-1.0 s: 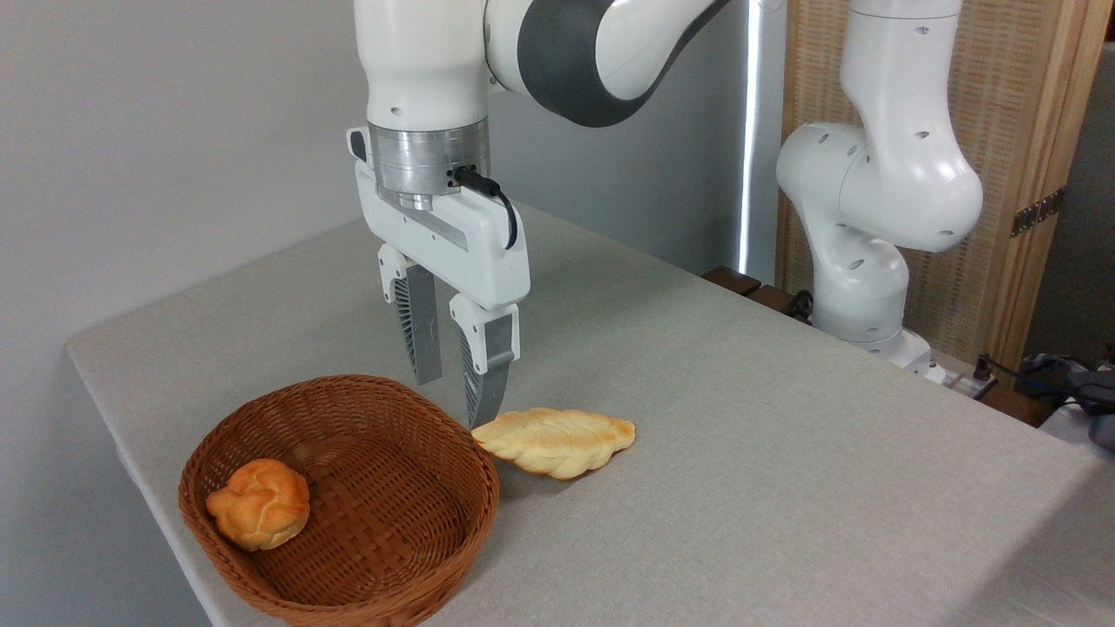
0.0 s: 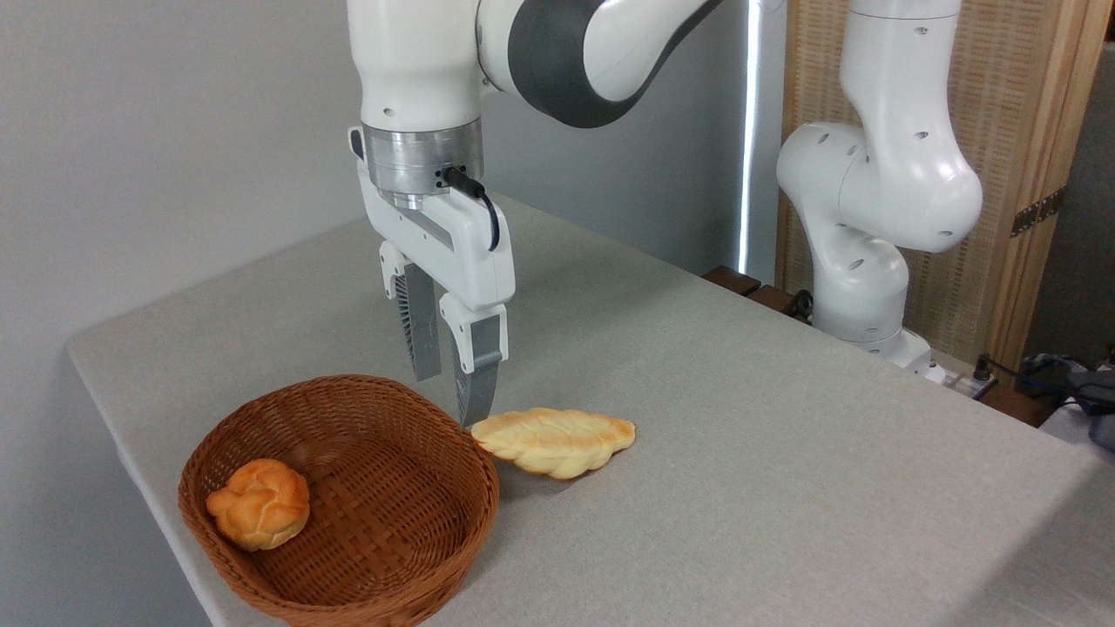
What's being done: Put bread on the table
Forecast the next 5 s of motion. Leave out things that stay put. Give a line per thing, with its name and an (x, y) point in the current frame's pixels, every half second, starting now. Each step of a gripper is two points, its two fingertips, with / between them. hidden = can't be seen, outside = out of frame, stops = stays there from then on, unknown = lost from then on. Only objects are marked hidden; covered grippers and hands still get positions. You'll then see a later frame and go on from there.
robot gripper: (427, 376)/(470, 425) (425, 376)/(470, 425) (376, 374)/(422, 428) (310, 409)/(349, 467) (265, 428)/(300, 488) (255, 438)/(285, 497) (246, 451)/(275, 510) (247, 464)/(274, 522) (256, 469)/(278, 530) (261, 480)/(276, 520) (258, 479)/(272, 514)

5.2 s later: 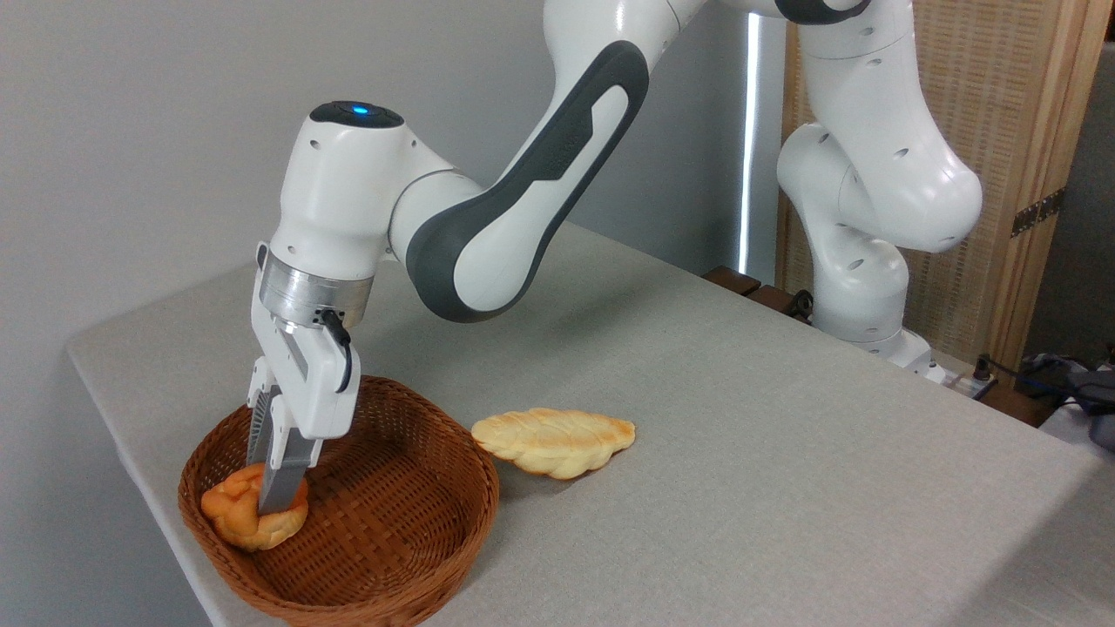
round golden bread roll: (256, 505) (289, 463) (321, 421) (380, 377) (456, 333) (488, 343) (500, 357) (509, 367) stops
robot gripper: (256, 477)/(270, 512) (288, 434)/(304, 467) (320, 390)/(338, 422) (376, 349)/(395, 378) (448, 308)/(467, 334) (479, 320)/(498, 347) (487, 335)/(505, 363) (477, 336)/(499, 370) (448, 328)/(479, 368) (430, 339)/(469, 382) (420, 351)/(464, 395)

